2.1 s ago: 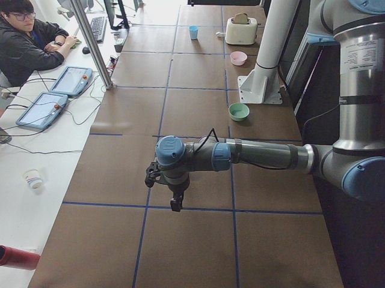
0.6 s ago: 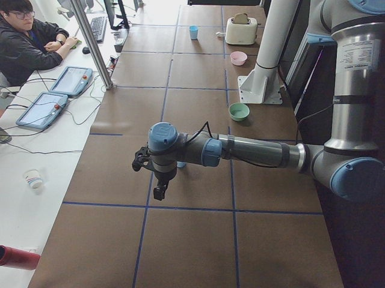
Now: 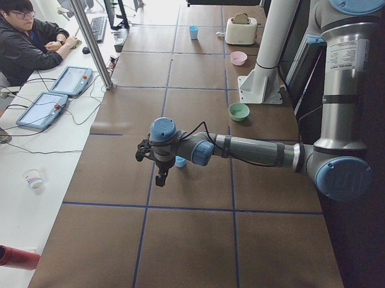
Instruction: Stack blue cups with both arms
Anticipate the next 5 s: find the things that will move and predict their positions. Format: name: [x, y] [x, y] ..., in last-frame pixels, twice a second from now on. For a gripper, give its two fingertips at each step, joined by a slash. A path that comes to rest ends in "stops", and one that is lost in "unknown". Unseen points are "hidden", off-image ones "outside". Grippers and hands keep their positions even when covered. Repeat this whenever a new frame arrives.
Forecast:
light blue cup: [180, 158] [180, 158] [180, 158] [178, 148] [174, 127] [173, 107] [182, 86] [186, 80] [187, 82] stops
robot's left gripper: [164, 183]/[170, 165] [171, 174]/[174, 158] [177, 174]/[180, 159] [181, 169]/[182, 164] [180, 150]/[180, 149] [172, 106]/[172, 106] [185, 84]/[185, 83] [188, 86]/[188, 85] [189, 87]/[188, 83] [183, 86]/[183, 76] [153, 121]/[161, 109]

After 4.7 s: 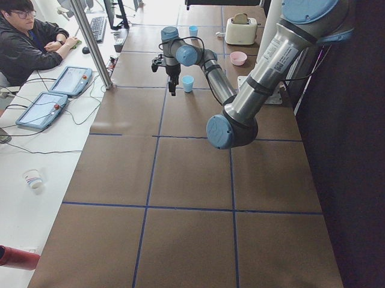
light blue cup: [193, 32] [193, 32] [193, 32] [193, 32] [193, 32] [193, 32] [193, 32] [189, 34] [180, 40] [184, 55] [187, 69]
robot's left gripper: [175, 95]/[177, 84] [141, 148]/[152, 134] [151, 192]/[161, 173] [159, 198]/[168, 177] [161, 199]/[170, 178] [161, 199]/[170, 178] [161, 199]/[170, 178] [163, 201]/[170, 180] [168, 208]/[175, 186] [171, 211]/[177, 190] [171, 211]/[177, 190]
robot's right gripper: [188, 11]/[186, 6] [190, 11]/[189, 7] [194, 17]/[195, 13] [189, 23]/[189, 18] [192, 29]/[192, 24] [193, 33]/[192, 29] [192, 31]/[192, 31] [186, 30]/[186, 30] [178, 37]/[178, 37] [179, 50]/[179, 50] [184, 65]/[184, 65]

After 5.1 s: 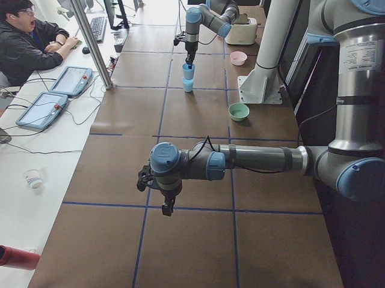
light blue cup: [188, 72] [188, 77] [188, 81] stops
robot's left gripper: [171, 211]/[177, 190] [171, 211]/[177, 190] [171, 211]/[177, 190] [173, 214]/[178, 192] [174, 223]/[179, 201] [173, 221]/[178, 199] [175, 220]/[179, 198] [177, 222]/[182, 200] stops
robot's right gripper: [185, 67]/[185, 67] [185, 69]/[185, 68] [183, 71]/[187, 66] [172, 54]/[175, 48] [167, 24]/[167, 19] [184, 10]/[183, 5] [196, 9]/[195, 4] stops

